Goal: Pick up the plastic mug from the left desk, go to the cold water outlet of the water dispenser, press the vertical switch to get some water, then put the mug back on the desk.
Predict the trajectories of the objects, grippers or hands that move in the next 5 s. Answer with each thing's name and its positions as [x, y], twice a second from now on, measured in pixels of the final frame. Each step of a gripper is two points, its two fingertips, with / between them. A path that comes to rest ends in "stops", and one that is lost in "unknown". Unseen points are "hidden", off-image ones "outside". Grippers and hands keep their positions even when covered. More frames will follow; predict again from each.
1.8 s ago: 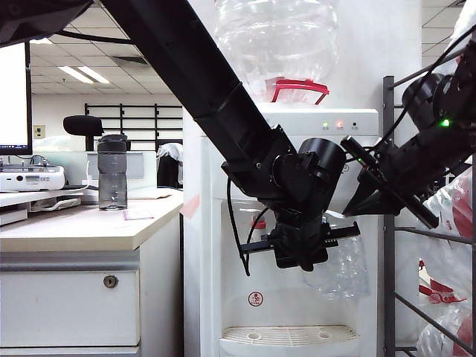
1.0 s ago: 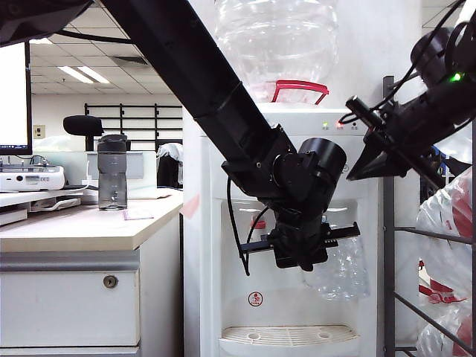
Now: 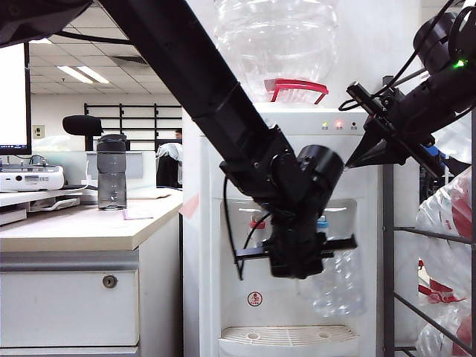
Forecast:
clear plastic mug: [334, 277] [344, 282] [353, 287] [363, 290] [375, 268] [380, 215] [374, 154] [351, 84] hidden [171, 26] [112, 101]
robot's left gripper: [294, 276]/[295, 276] [292, 281]/[292, 281] [307, 284]/[307, 284] [319, 285]/[320, 285] [328, 264]/[328, 264] [332, 226]/[333, 226] [336, 161]/[336, 161] [309, 89]/[309, 89] outside [128, 23]/[128, 23] [68, 108]/[68, 108]
robot's right gripper: [344, 167]/[344, 167] [345, 168]/[345, 168] [351, 168]/[351, 168] [362, 152]/[362, 152] [357, 129]/[357, 129] [352, 95]/[352, 95] [348, 13]/[348, 13] outside outside outside outside

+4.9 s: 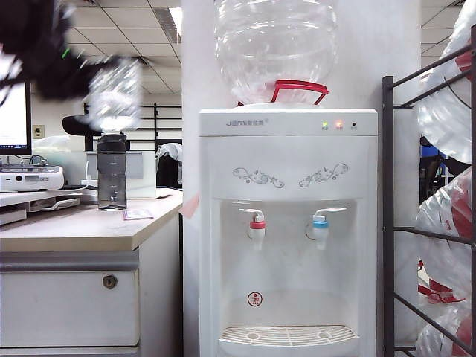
clear plastic mug: [112, 94] [109, 150] [106, 202] [110, 202] stops
robot's left gripper: [73, 96]/[74, 96] [72, 181]/[72, 181] [67, 202]/[67, 202] [60, 205]/[81, 201] [60, 206]/[82, 202] [50, 201]/[71, 199] [68, 145]/[69, 145] outside outside outside outside

